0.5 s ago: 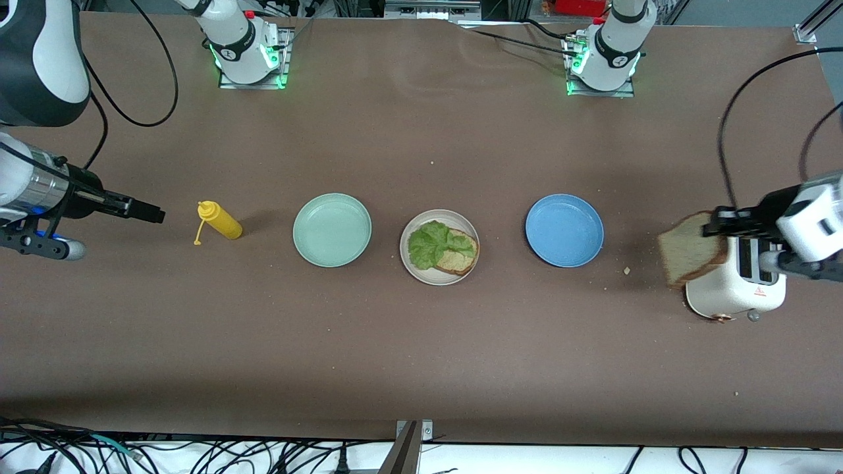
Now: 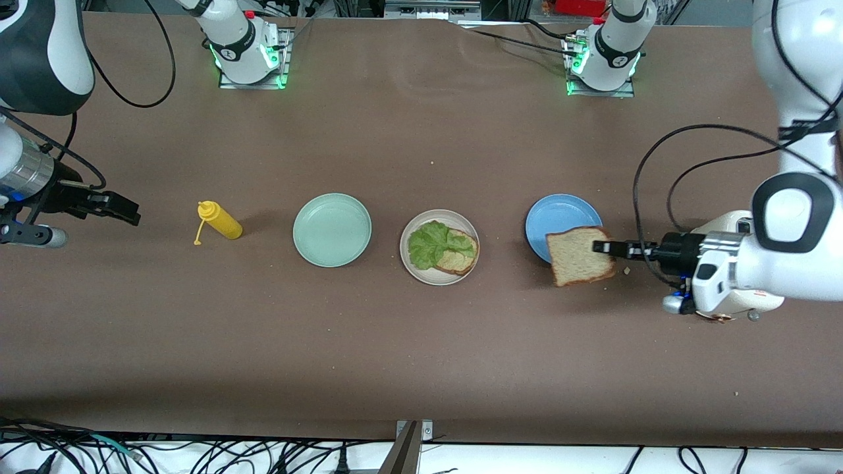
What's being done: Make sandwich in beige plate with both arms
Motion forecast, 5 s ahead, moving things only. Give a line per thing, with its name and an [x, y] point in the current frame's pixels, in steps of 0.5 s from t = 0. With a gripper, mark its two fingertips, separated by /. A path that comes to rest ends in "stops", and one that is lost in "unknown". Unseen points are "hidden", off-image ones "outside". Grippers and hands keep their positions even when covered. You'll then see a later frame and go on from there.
slice of toast: [581, 255] [526, 242] [472, 229] [451, 221] [446, 226] [446, 232] stops
robot's left gripper: [595, 244]/[598, 245] [544, 244]/[545, 245] [485, 217]/[487, 219] [461, 211]/[463, 212] [452, 214]/[454, 215] [455, 222]/[466, 229] [487, 257]/[507, 263] [569, 272]/[595, 278] [628, 252]/[664, 264] [663, 218]/[707, 227] [689, 168]/[739, 174]

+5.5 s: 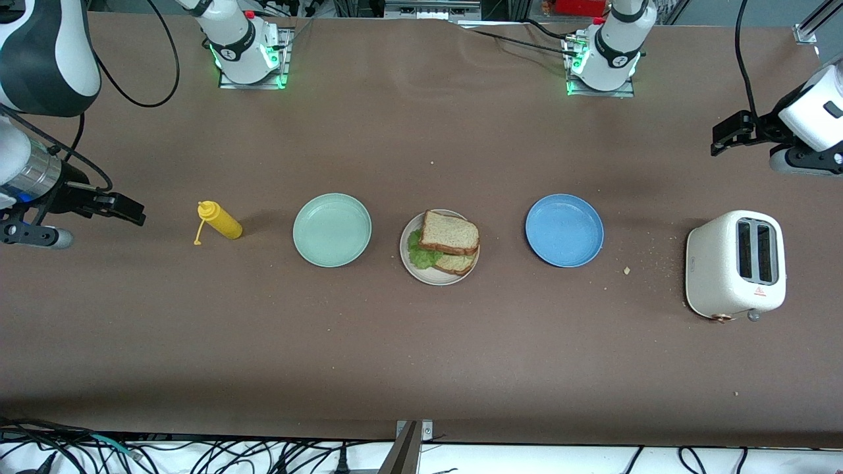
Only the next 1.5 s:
robot's left gripper: [715, 150]/[769, 155] [720, 160]/[776, 165] [729, 161]/[785, 164] [728, 160]/[784, 163]

